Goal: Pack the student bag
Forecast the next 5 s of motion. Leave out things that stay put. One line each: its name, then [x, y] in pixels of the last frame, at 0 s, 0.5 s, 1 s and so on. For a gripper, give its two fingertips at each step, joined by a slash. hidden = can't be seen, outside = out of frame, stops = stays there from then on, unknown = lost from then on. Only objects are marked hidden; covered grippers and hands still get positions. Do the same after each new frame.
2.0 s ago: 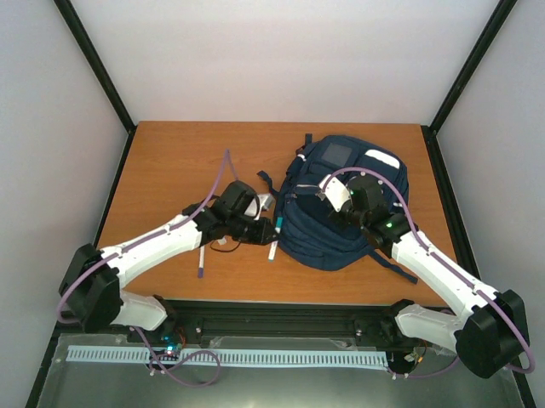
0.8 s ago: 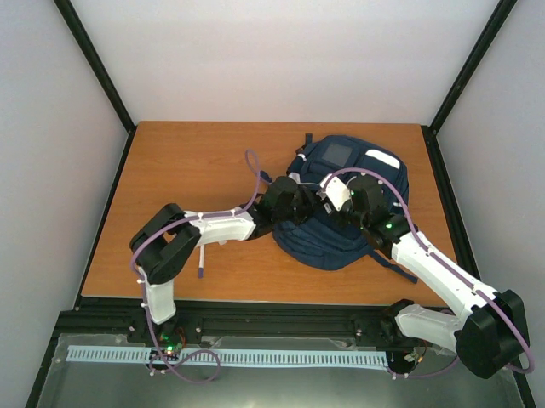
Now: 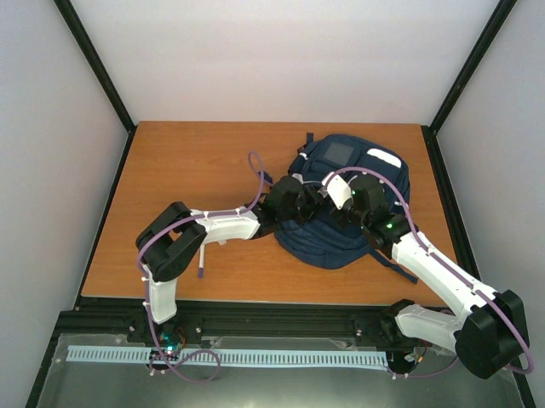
white marker with purple cap: [202, 258] [202, 258] [202, 258] [203, 258] [205, 258] [208, 258] [218, 264] [234, 266] [275, 249] [313, 225] [321, 210]
robot's left gripper: [325, 205]/[331, 196] [309, 221]/[319, 215] [228, 241]/[252, 237] [191, 256]/[219, 247] [197, 256]/[215, 250] [205, 256]/[215, 253] [216, 257]/[219, 256] [230, 266]/[232, 265] [280, 248]/[282, 248] [316, 221]/[318, 221] [320, 208]/[322, 207]

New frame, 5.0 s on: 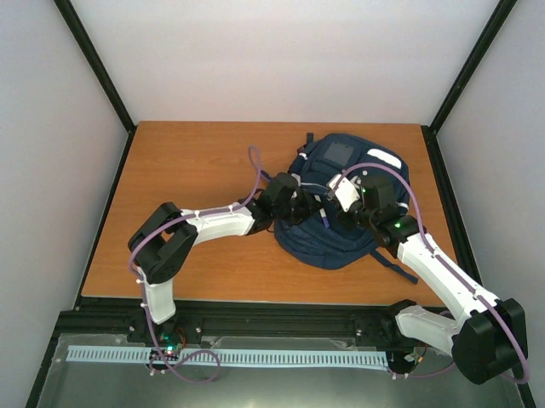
navy blue backpack: [341, 201] [354, 199] stops
white marker with purple cap: [321, 210] [333, 206] hidden hidden hidden hidden hidden hidden hidden hidden hidden
white and green glue stick: hidden hidden hidden hidden hidden hidden hidden [212, 225] [207, 227] [205, 230] [226, 225]
robot's left gripper: [320, 209]/[322, 207] [330, 203]/[331, 202] [332, 207]/[339, 198] [325, 219]/[337, 212] [259, 250]/[275, 246] [216, 238]/[229, 231] [212, 232]/[221, 224] [213, 234]/[221, 226] [204, 237]/[210, 230] [206, 239]/[211, 233] [214, 230]/[219, 227]

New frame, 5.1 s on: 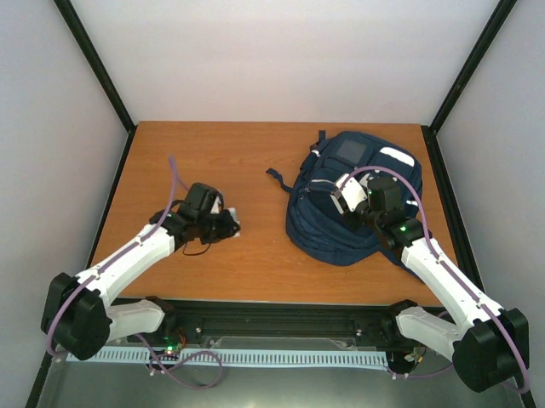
navy blue backpack: [354, 199] [354, 199] [356, 198] [359, 197] [344, 203] [338, 206] stops
white and green glue stick: [234, 223] [293, 232] [323, 229] [334, 217] [334, 198] [331, 194] [330, 195] [330, 198] [330, 201] [331, 203] [332, 205]
robot's left gripper: [234, 230]/[239, 228] [304, 250]/[308, 251] [327, 230]/[331, 229] [335, 220]/[339, 218] [331, 195]/[336, 193] [328, 197]/[332, 195] [331, 202]/[336, 199] [327, 205]/[343, 198] [300, 224]/[326, 228] [212, 229]/[245, 235] [198, 233]/[229, 227]
robot's right gripper: [341, 198]/[342, 197] [341, 198]/[342, 197] [342, 197]/[343, 197] [346, 195]/[347, 195] [342, 181]/[343, 181] [336, 176]/[337, 176] [335, 182]/[335, 181] [335, 181]/[336, 181] [337, 183]/[338, 183] [340, 190]/[341, 190] [343, 192]/[344, 192]

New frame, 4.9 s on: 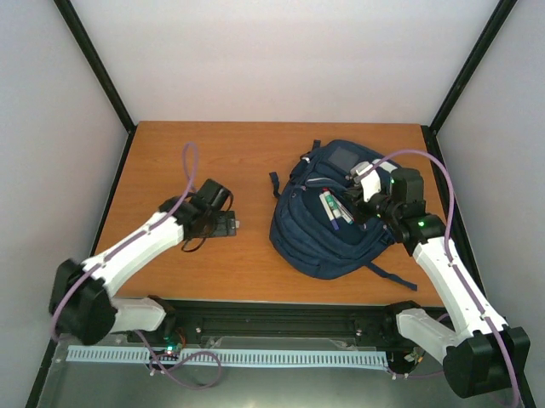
pale yellow highlighter: [221, 224] [221, 224] [221, 224] [221, 224] [222, 223] [230, 233] [231, 242] [230, 244] [244, 241] [279, 233] [315, 225]
robot's left gripper: [197, 228]/[229, 225] [196, 228]/[222, 213] [209, 232]/[226, 216] [209, 230]/[224, 216] [217, 226]/[226, 219] [232, 241]/[238, 240] [213, 257]/[237, 256] [227, 236]/[242, 237] [228, 241]/[234, 242] [241, 230]/[248, 230] [319, 223]/[324, 223]

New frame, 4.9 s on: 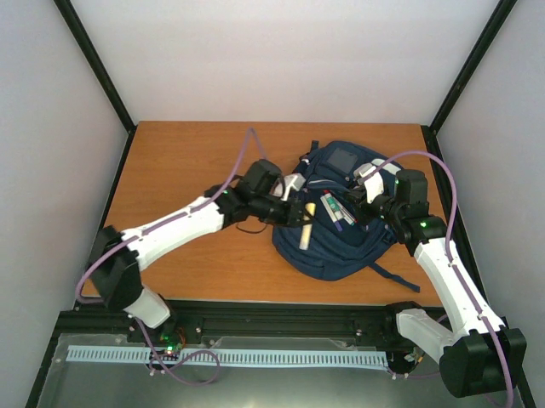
navy blue backpack: [338, 210] [338, 210] [344, 208] [346, 207] stops
pale yellow highlighter: [307, 226] [332, 217] [344, 208] [346, 208] hidden hidden hidden hidden hidden hidden hidden
robot's left gripper: [307, 221]/[313, 221] [333, 207]/[337, 205] [341, 201]/[345, 198] [340, 204]/[347, 197] [338, 214]/[349, 207] [286, 222]/[307, 221] [288, 225]/[302, 224] [294, 225]/[300, 224] [271, 212]/[286, 209] [282, 218]/[289, 215] [286, 217]/[286, 217]
robot's right gripper: [346, 193]/[346, 193] [346, 193]/[346, 193] [348, 193]/[349, 192] [348, 192]/[349, 192] [348, 193]/[348, 192] [343, 197]/[344, 197] [336, 210]/[338, 208] [315, 238]/[320, 229] [319, 215]/[326, 205] [339, 211]/[351, 200] [356, 219]/[369, 210]

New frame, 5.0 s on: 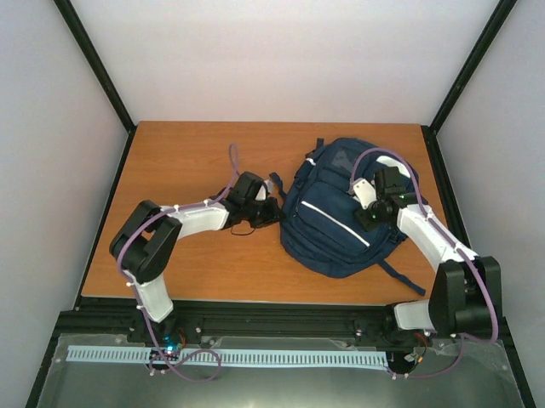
navy blue backpack: [349, 207] [325, 203] [325, 203] [325, 203] [325, 203] [325, 203] [325, 203] [324, 205] stops
robot's left gripper: [285, 217]/[285, 217] [280, 247]/[286, 245] [260, 228]/[275, 228] [269, 222]/[279, 222] [279, 217]/[287, 215] [283, 222]/[290, 220] [288, 230]/[290, 229] [288, 232]/[289, 232] [304, 247]/[306, 246] [290, 246]/[301, 244] [290, 223]/[300, 221]
robot's right gripper: [356, 219]/[369, 210] [343, 206]/[355, 198] [342, 201]/[354, 191] [327, 232]/[335, 221] [326, 233]/[334, 221] [326, 233]/[334, 222] [326, 234]/[334, 223] [326, 234]/[334, 223] [327, 235]/[335, 225] [332, 230]/[341, 219] [344, 253]/[351, 240]

